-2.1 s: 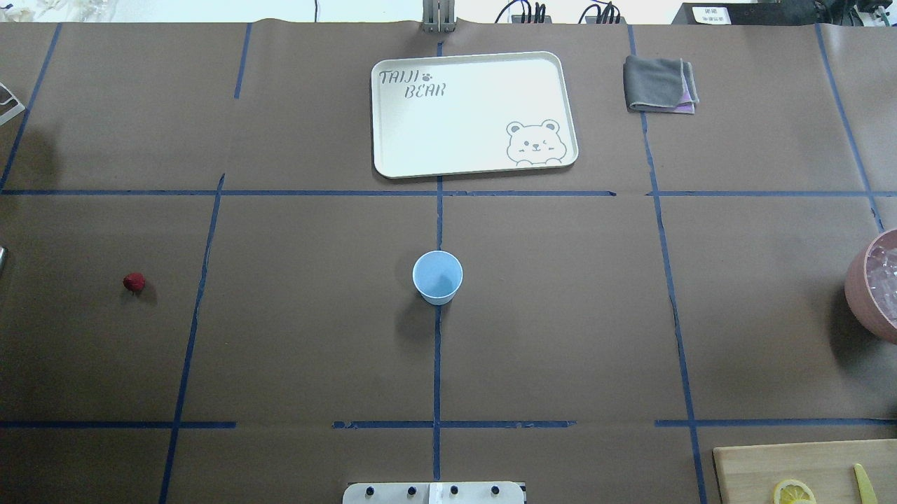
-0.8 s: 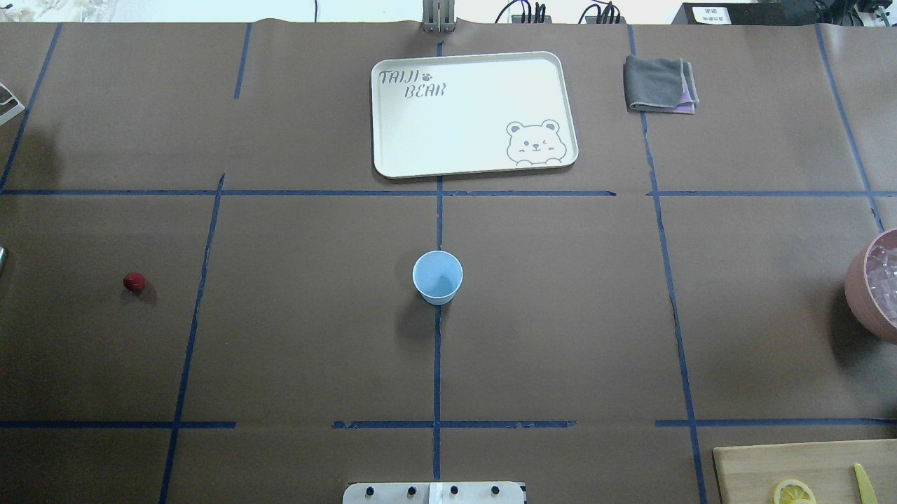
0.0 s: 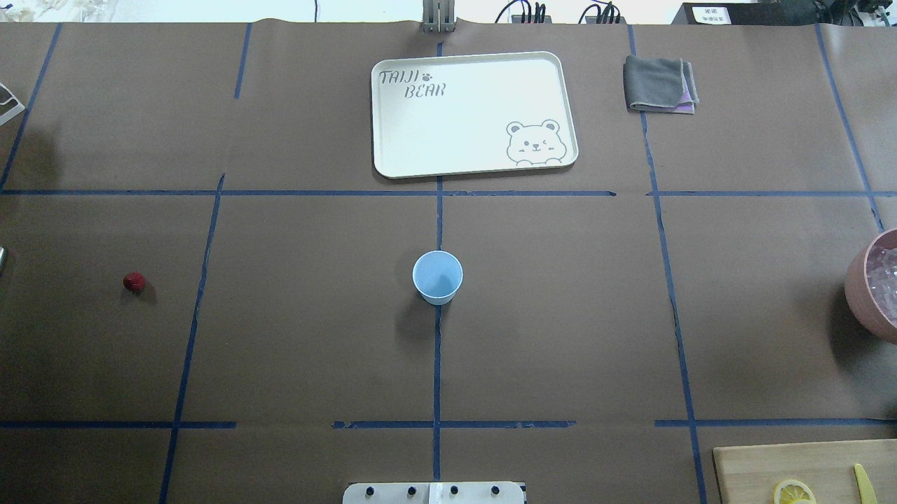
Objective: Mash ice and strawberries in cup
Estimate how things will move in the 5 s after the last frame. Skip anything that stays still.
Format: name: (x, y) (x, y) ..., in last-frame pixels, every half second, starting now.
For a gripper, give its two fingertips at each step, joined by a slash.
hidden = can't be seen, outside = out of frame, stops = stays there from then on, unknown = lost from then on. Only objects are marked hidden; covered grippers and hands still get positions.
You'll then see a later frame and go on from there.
clear ice cube: hidden hidden hidden hidden hidden hidden hidden (586, 252) (478, 261) (451, 271) (444, 280)
robot's right gripper: outside outside outside outside outside outside (801, 258)/(814, 264) (585, 249)/(597, 257) (449, 262)/(460, 272) (426, 277)/(439, 288) (435, 254)/(468, 281)

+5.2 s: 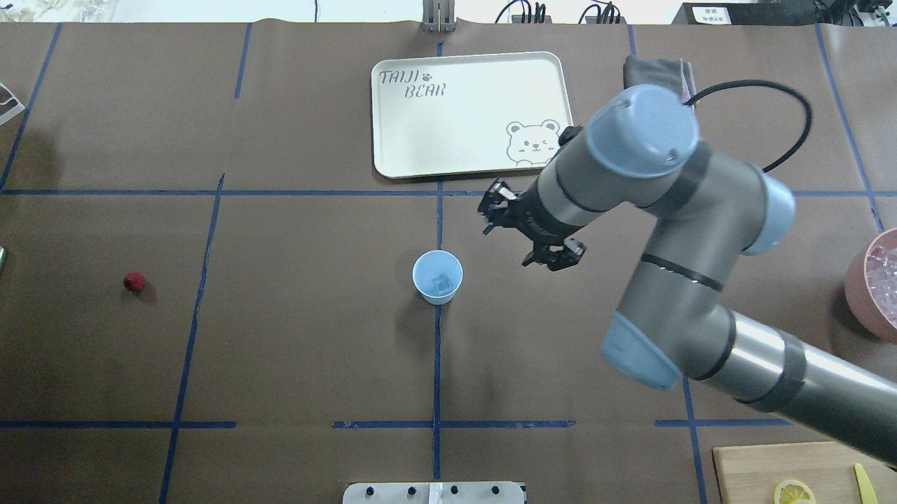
clear ice cube: hidden hidden hidden hidden hidden hidden hidden hidden hidden (879, 287) (762, 271)
robot's right gripper: (499, 232)/(534, 259) (706, 222)/(751, 238) (867, 243)/outside outside outside outside outside outside outside (896, 289)/outside (710, 256)/(724, 260)

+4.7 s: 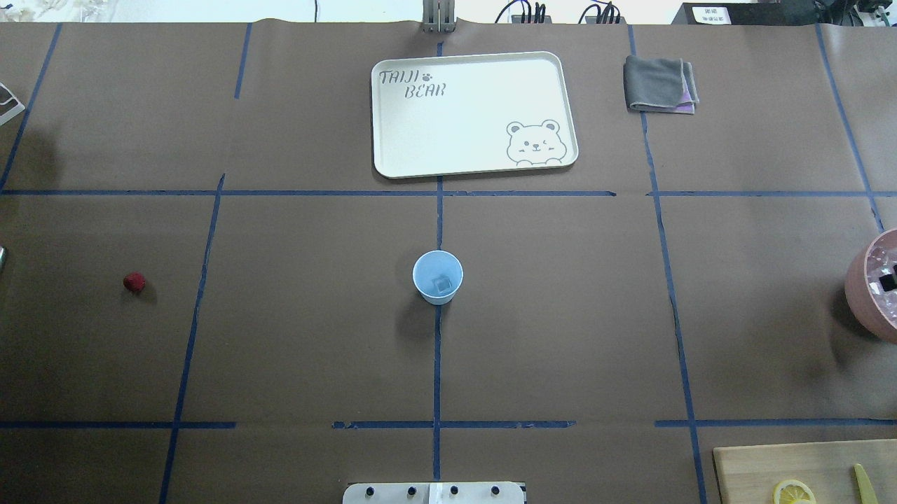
clear ice cube: (879, 287) (709, 263) (560, 263) (483, 264) (436, 270) (433, 276) stops
robot's right gripper: (843, 276)/(858, 276) (662, 256)/(677, 261) (522, 258)/(537, 264) (446, 248)/(460, 256) (431, 263)/(445, 270) (425, 260)/(452, 274) (488, 225)/(525, 246) (696, 208)/(748, 225) (869, 245)/outside outside outside

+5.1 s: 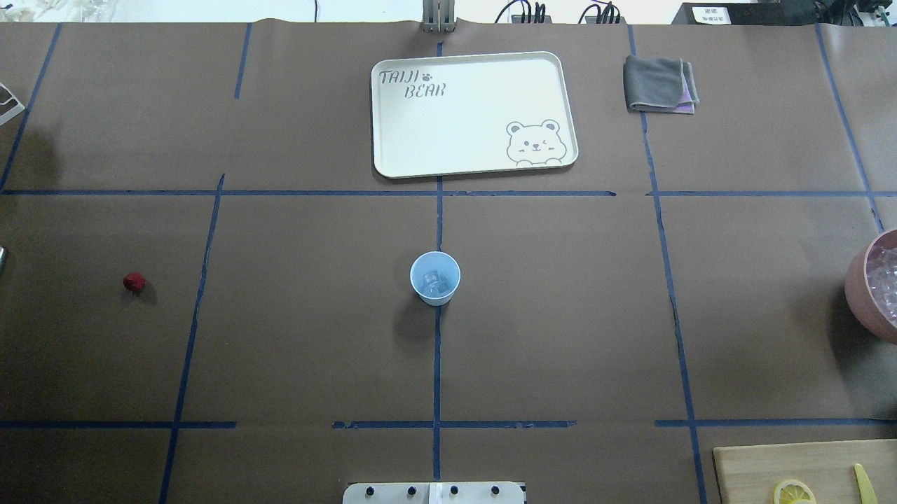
clear ice cube: (890, 277) (890, 277) (890, 277) (891, 276) (891, 265) (799, 249) (623, 247) (466, 255) (436, 267) (441, 277) (443, 277)
robot's left gripper: outside outside outside outside outside outside outside outside outside outside outside/(24, 227)
robot's right gripper: outside (896, 276)/outside (892, 281)/outside outside outside (807, 245)/(822, 249) (596, 243)/(611, 251) (449, 249)/(463, 257) (427, 262)/(440, 270) (418, 259)/(457, 282) (484, 224)/(534, 255)

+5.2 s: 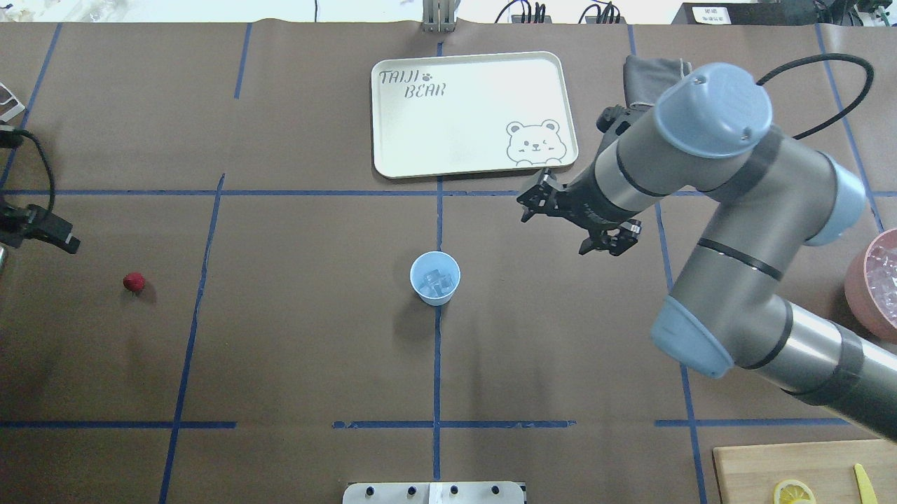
red strawberry: (135, 283) (135, 283) (135, 283) (140, 280) (153, 273) (231, 258) (354, 273) (431, 286) stops
robot's left gripper: (29, 245)/(82, 251) (77, 275)/(131, 281) (96, 276)/(146, 282) (111, 277)/(153, 282) (139, 274)/(155, 276) (241, 250)/(257, 250) (380, 282)/(398, 280) (428, 287)/(445, 284) (428, 283)/(446, 281) (396, 280)/(438, 275) (272, 254)/(310, 252)
robot's right gripper: (537, 221)/(590, 249) (579, 231)/(632, 254) (579, 231)/(633, 254) (579, 231)/(633, 254) (581, 229)/(634, 252) (607, 227)/(661, 252) (616, 227)/(671, 253) (617, 227)/(671, 253) (617, 227)/(671, 253) (619, 227)/(673, 253) (672, 217)/(728, 239)

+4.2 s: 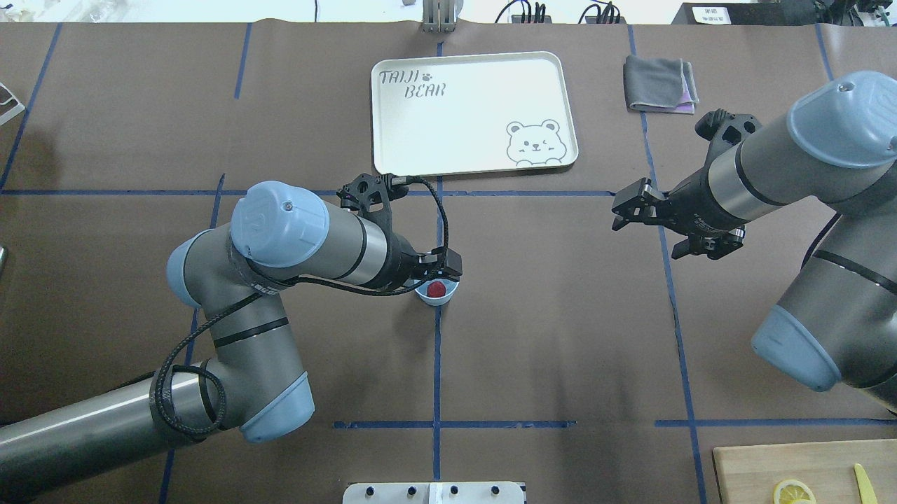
steel muddler with black tip: (0, 260) (0, 260) (0, 260) (0, 260) (0, 260) (0, 260) (0, 262) (0, 265) (0, 268) (3, 285) (82, 255)
robot's left gripper: (419, 283)/(452, 279) (355, 274)/(395, 269) (177, 245)/(214, 249) (10, 231)/(50, 241) outside/(7, 249) outside/(3, 256) outside/(2, 259) outside/(8, 263) outside/(15, 271) outside/(13, 269) (83, 215)/(97, 218)
robot's right gripper: (617, 227)/(671, 253) (632, 224)/(687, 250) (703, 215)/(760, 235) (773, 221)/(833, 237) (787, 222)/(847, 238) stops

